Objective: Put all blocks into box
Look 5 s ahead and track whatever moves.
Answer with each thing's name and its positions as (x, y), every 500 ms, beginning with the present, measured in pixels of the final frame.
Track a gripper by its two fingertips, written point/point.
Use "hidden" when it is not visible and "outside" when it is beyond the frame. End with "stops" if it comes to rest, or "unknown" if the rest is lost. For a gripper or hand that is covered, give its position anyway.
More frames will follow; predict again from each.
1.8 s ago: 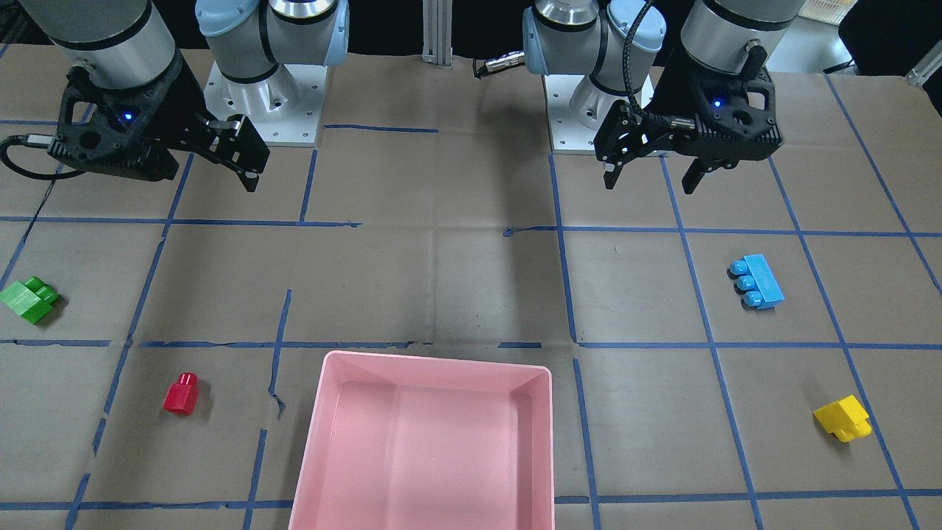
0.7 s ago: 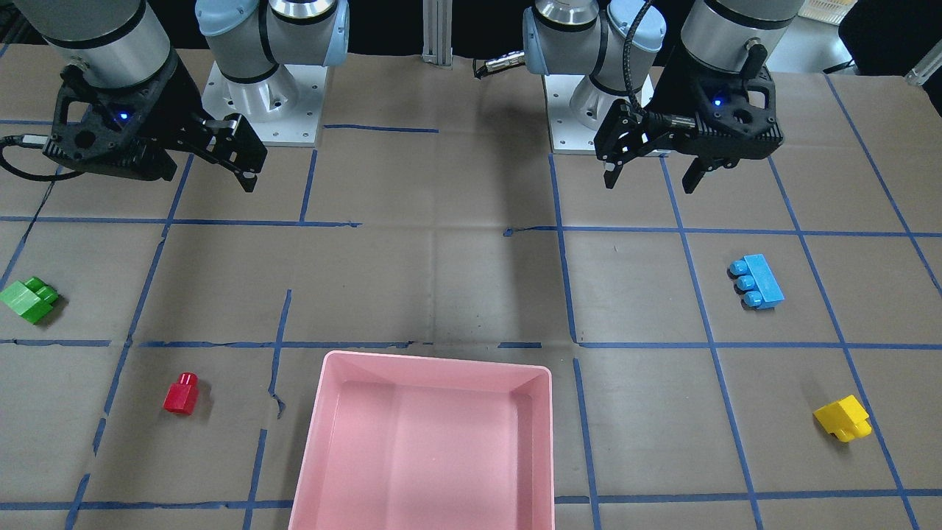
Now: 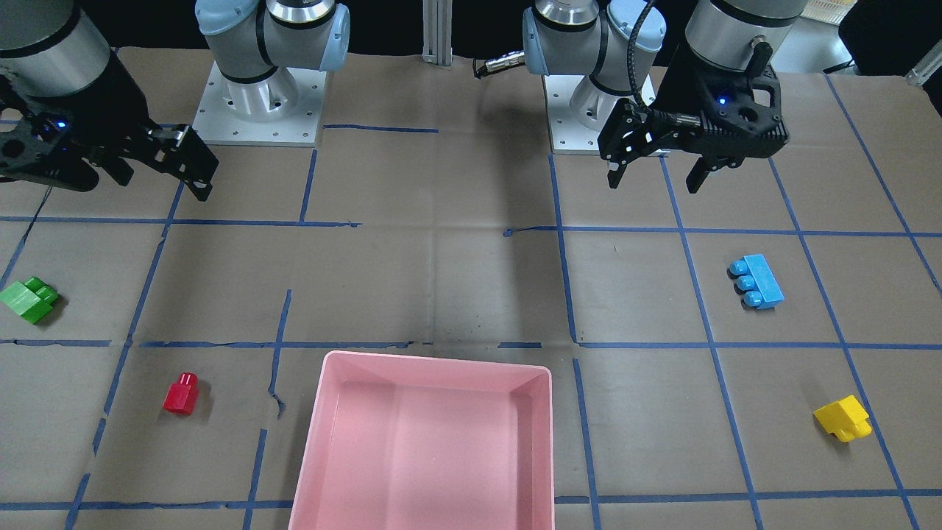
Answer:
blue block: (757, 281) (757, 281) (757, 281) (757, 281) (757, 281) (757, 281) (757, 281) (757, 281) (732, 305) (672, 363) (610, 418)
robot's left gripper: (690, 189)/(619, 185) (753, 204)/(685, 205) (826, 229)/(768, 235) (830, 265)/(780, 267) (792, 278)/(746, 280) (776, 282)/(733, 284) (766, 279)/(724, 281) (763, 280)/(730, 282) (762, 284)/(733, 285) (734, 324)/(700, 318) (637, 404)/(597, 389)
robot's right gripper: (198, 195)/(126, 181) (140, 199)/(65, 191) (58, 217)/outside outside outside outside outside (30, 307)/outside (42, 310)/(9, 280) (49, 311)/(18, 283) (38, 310)/(14, 289)

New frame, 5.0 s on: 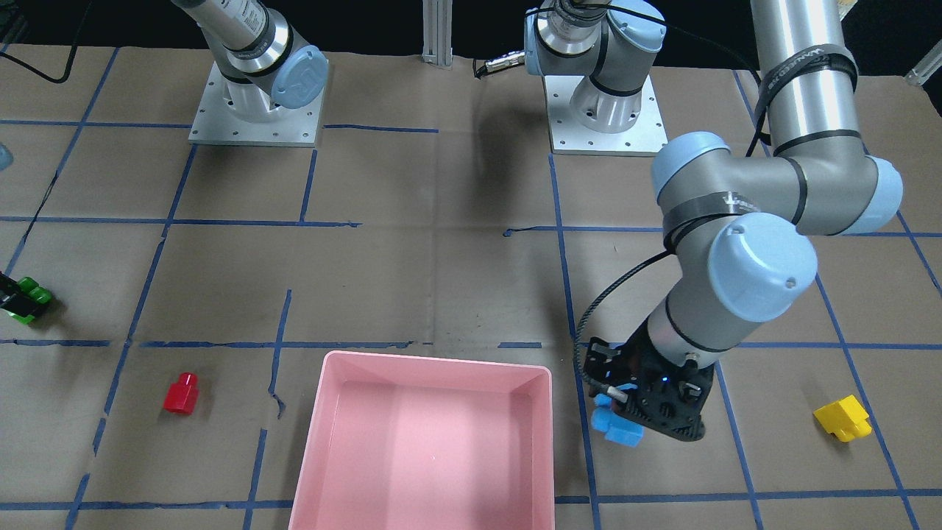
blue block: (617, 417) (546, 434) (477, 451) (456, 455) stops
green block: (26, 299) hidden (0, 278) (29, 293) (152, 343) (275, 393) (353, 432) (360, 452) (368, 472) stops
yellow block: (842, 420) (842, 420) (842, 420) (842, 420) (842, 420) (842, 420) (843, 420) (844, 420) (846, 421) (766, 420) (658, 418)
robot's left gripper: (646, 398)/(606, 383) (553, 428)/(514, 420) (498, 436)/(481, 432) (544, 426)/(495, 418) (696, 385)/(630, 385) (838, 362)/(779, 369) (888, 382)/(836, 390) (880, 413)/(831, 420) (850, 410)/(820, 415) (850, 411)/(830, 414) (777, 409)/(753, 407)
robot's right gripper: (40, 310)/(16, 289) outside outside (50, 297)/(4, 278) (189, 299)/(141, 280) (324, 363)/(275, 347) (393, 432)/(344, 425) (403, 453)/(350, 454) (406, 457)/(338, 459) (355, 414)/(283, 409) (243, 371)/(168, 364)

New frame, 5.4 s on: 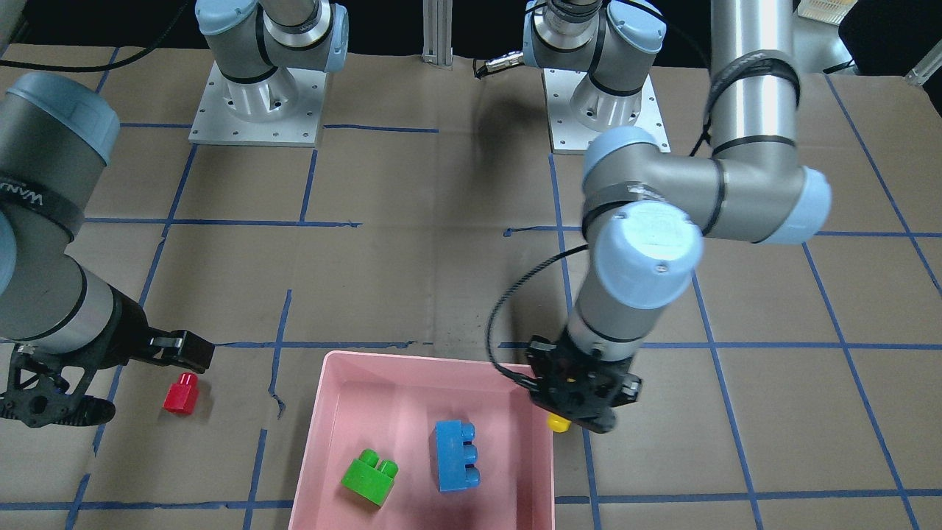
yellow block: (561, 417) (540, 414) (518, 411) (505, 409) stops
red block: (181, 393) (181, 393) (181, 393) (176, 393) (163, 391) (151, 389) (175, 355) (289, 381) (388, 419) (411, 444) (419, 449)
robot's left gripper: (602, 405)/(578, 396) (499, 414)/(479, 402) (519, 422)/(473, 396) (583, 380)/(517, 352) (644, 280)/(571, 259) (644, 198)/(574, 180) (660, 163)/(589, 152) (680, 175)/(609, 169) (680, 176)/(610, 177) stops
robot's right gripper: (207, 362)/(136, 355) (180, 389)/(118, 379) (198, 398)/(142, 388) (210, 388)/(164, 379) (199, 386)/(175, 381) (174, 379)/(152, 374) (174, 338)/(150, 332) (323, 351)/(298, 344) (408, 410)/(384, 405) (424, 444)/(376, 439) (413, 438)/(343, 428)

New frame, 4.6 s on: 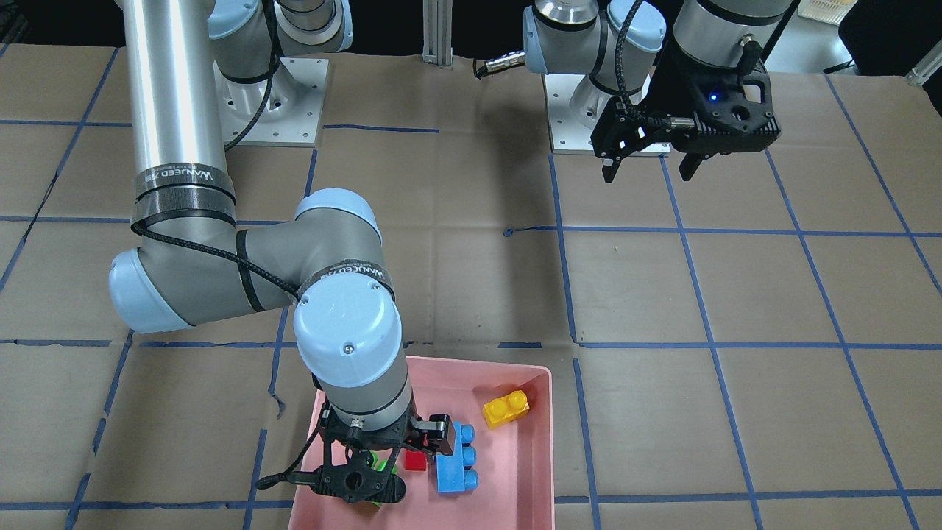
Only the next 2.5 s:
robot's right gripper: (428, 449)/(368, 442) (397, 424)/(327, 412) (320, 347)/(247, 327) (283, 295)/(208, 278) (276, 243)/(206, 230) (268, 228)/(197, 217)

